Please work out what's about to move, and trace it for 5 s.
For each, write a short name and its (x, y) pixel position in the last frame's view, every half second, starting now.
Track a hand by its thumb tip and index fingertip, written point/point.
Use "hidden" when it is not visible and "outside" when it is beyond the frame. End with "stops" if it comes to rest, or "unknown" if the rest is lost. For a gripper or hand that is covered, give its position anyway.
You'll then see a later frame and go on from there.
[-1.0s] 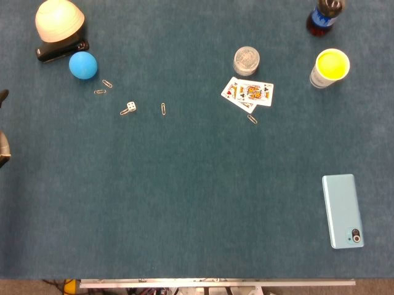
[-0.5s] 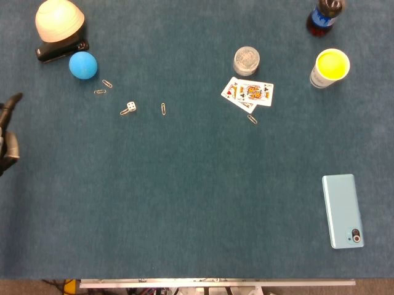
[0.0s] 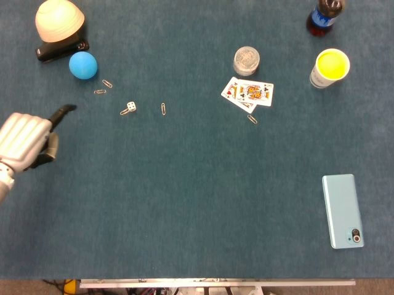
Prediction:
white die: (131, 106) (131, 106) (131, 106) (131, 106) (131, 106) (130, 102) (128, 99) (127, 99) (126, 98) (124, 93) (123, 91)
white five-fingered robot hand: (54, 134)/(75, 107) (81, 136)/(104, 115) (105, 135)/(127, 117) (116, 132)/(137, 115) (118, 126)/(139, 110) (111, 121)/(132, 104) (108, 117)/(129, 100) (112, 121)/(133, 104) (109, 118)/(129, 100) (104, 110)/(124, 92) (100, 101)/(119, 83)

